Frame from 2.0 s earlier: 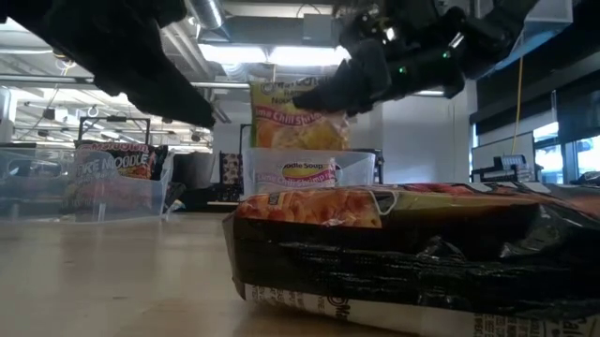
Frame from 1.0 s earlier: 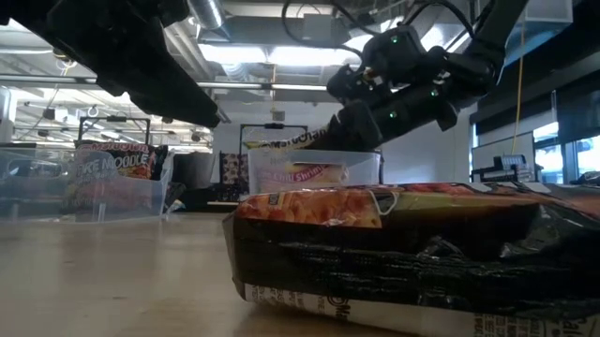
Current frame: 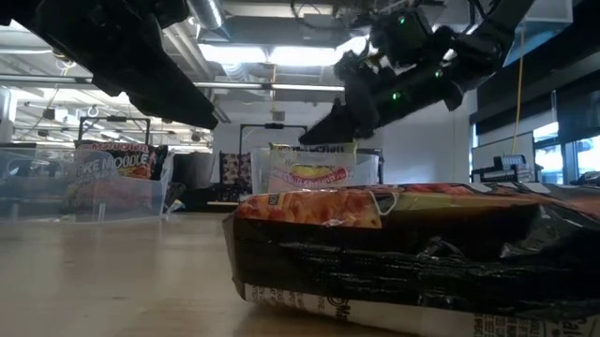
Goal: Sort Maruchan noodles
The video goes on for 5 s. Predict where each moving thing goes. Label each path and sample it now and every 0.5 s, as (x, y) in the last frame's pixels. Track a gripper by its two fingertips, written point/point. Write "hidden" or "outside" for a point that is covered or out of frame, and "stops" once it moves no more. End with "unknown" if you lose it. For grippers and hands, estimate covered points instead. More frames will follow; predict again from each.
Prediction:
black Fire Noodle packet: (436, 256) (436, 256) (436, 256) (431, 257) (412, 258) (412, 258) (403, 256) (366, 253) (317, 247) (273, 239) (291, 238)
robot's left gripper: (218, 125)/(214, 114) (220, 122)/(216, 110) (211, 117)/(197, 97) (229, 188)/(216, 178) (244, 220)/(234, 216) (251, 212)/(241, 203) (256, 206)/(247, 196) (243, 208)/(221, 193) (253, 205)/(242, 196) (245, 209)/(229, 196) (224, 146)/(198, 115)
robot's right gripper: (299, 141)/(303, 144) (372, 86)/(368, 103) (474, 81)/(443, 111) (575, 221)/(509, 226) (401, 203)/(394, 198) (553, 178)/(481, 202) (375, 212)/(372, 211) (506, 141)/(444, 181) (592, 243)/(473, 237) (405, 247)/(392, 228) (422, 132)/(409, 157)

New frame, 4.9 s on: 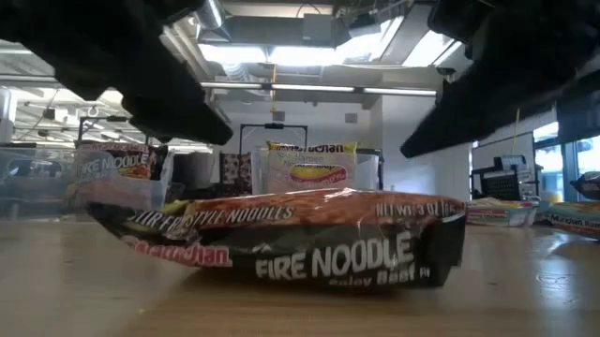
black Fire Noodle packet: (291, 238) (291, 238) (302, 233) (313, 228) (323, 223) (318, 212) (307, 188) (273, 144) (256, 128) (231, 113) (206, 97)
robot's left gripper: (231, 139)/(205, 106) (208, 177)/(190, 151) (224, 233)/(216, 223) (235, 231)/(231, 221) (258, 202)/(253, 187) (260, 198)/(256, 183) (237, 105)/(222, 65) (262, 101)/(251, 47) (258, 111)/(243, 60) (253, 108)/(245, 86) (214, 82)/(204, 62)
robot's right gripper: (417, 135)/(404, 154) (475, 207)/(452, 246) (426, 181)/(442, 251) (362, 174)/(391, 258) (331, 134)/(352, 216) (334, 142)/(338, 176) (336, 123)/(335, 143) (297, 90)/(297, 99) (271, 69)/(275, 75) (271, 68)/(275, 75) (288, 31)/(290, 56)

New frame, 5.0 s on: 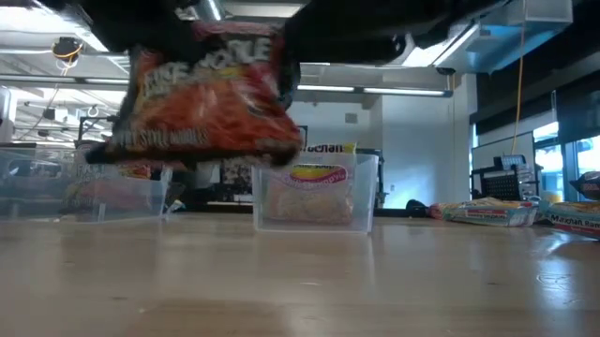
black Fire Noodle packet: (206, 97) (139, 88) (128, 90) (126, 103) (120, 121) (114, 139) (116, 148) (116, 158) (119, 166) (124, 174) (123, 176)
clear plastic bin: (81, 184) (81, 184) (81, 184) (81, 184) (81, 184) (81, 184) (81, 184) (84, 184) (90, 184) (99, 185) (103, 186)
robot's left gripper: (214, 82)/(204, 62) (144, 74)/(135, 60) (142, 76)/(139, 68) (120, 103)/(115, 98) (120, 119)/(116, 117) (120, 121)/(116, 119) (129, 127)/(125, 125) (127, 150)/(125, 148) (130, 155)/(128, 153) (135, 160)/(135, 160) (127, 163)/(125, 164)
robot's right gripper: (288, 31)/(290, 56) (320, 39)/(305, 65) (297, 77)/(280, 92) (296, 83)/(276, 102) (295, 72)/(272, 93) (295, 73)/(273, 94) (295, 71)/(272, 93) (294, 70)/(272, 92) (294, 70)/(272, 92) (295, 66)/(271, 89) (297, 77)/(269, 100)

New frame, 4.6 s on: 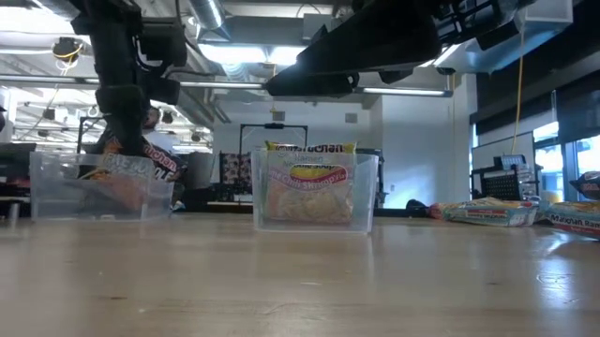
robot's left gripper: (135, 162)/(134, 162) (128, 163)/(126, 163) (121, 154)/(120, 158) (127, 152)/(126, 156) (162, 124)/(163, 121) (206, 64)/(200, 43) (212, 55)/(199, 29) (207, 80)/(192, 58) (206, 85)/(193, 64) (201, 80)/(187, 57) (192, 93)/(179, 72)
robot's right gripper: (296, 67)/(271, 90) (296, 76)/(269, 100) (296, 76)/(270, 100) (297, 77)/(271, 102) (306, 90)/(282, 113) (501, 62)/(456, 99) outside/(591, 114) outside outside outside outside

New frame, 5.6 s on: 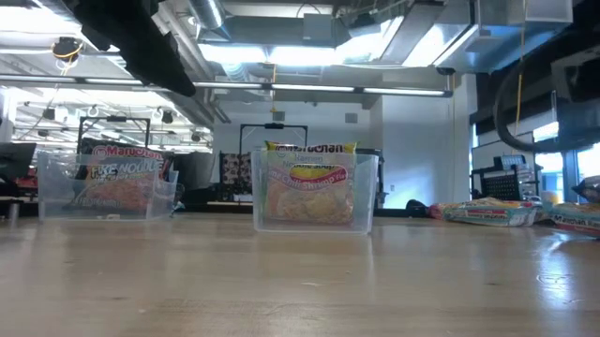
black Fire Noodle packet: (593, 189) (593, 187) (523, 206) (434, 230) (430, 230) (430, 230) (428, 230) (417, 229) (402, 228) (392, 229) (385, 223)
robot's left gripper: (195, 92)/(183, 74) (195, 92)/(183, 74) (196, 92)/(184, 75) (197, 91)/(185, 74) (218, 81)/(206, 59) (259, 130)/(249, 115) (279, 172)/(271, 167) (289, 193)/(283, 192) (288, 194)/(284, 194) (268, 212)/(260, 216) (280, 226)/(274, 230)
robot's right gripper: outside outside (565, 116)/(565, 116) (524, 75)/(523, 75) (479, 166)/(468, 162) (470, 187)/(465, 210) (452, 195)/(461, 230) (433, 204)/(447, 246) (402, 202)/(417, 246) (395, 197)/(409, 241) (373, 197)/(391, 241)

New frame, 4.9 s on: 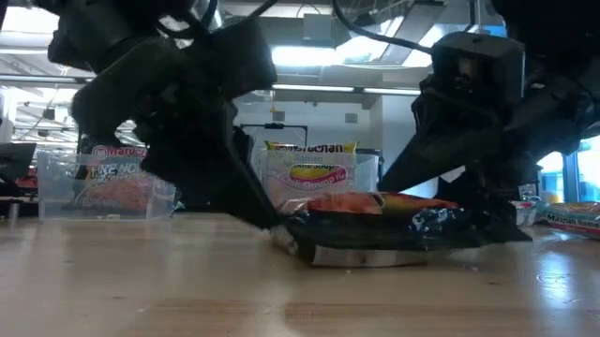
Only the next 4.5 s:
black Fire Noodle packet: (394, 229) (351, 199) (353, 190) (356, 181) (357, 172) (345, 155) (331, 140) (326, 138) (314, 124) (296, 84)
robot's left gripper: (279, 223)/(273, 227) (276, 230)/(269, 235) (285, 223)/(281, 226) (283, 214)/(279, 214) (235, 125)/(214, 104) (228, 93)/(211, 73) (277, 71)/(273, 37) (292, 95)/(280, 56) (294, 92)/(282, 53) (293, 88)/(284, 54)
robot's right gripper: (379, 203)/(398, 246) (337, 147)/(353, 198) (325, 140)/(340, 182) (337, 163)/(344, 182) (342, 142)/(344, 160) (316, 97)/(317, 116) (320, 107)/(320, 123) (310, 110)/(312, 124) (303, 99)/(304, 111) (285, 58)/(287, 74)

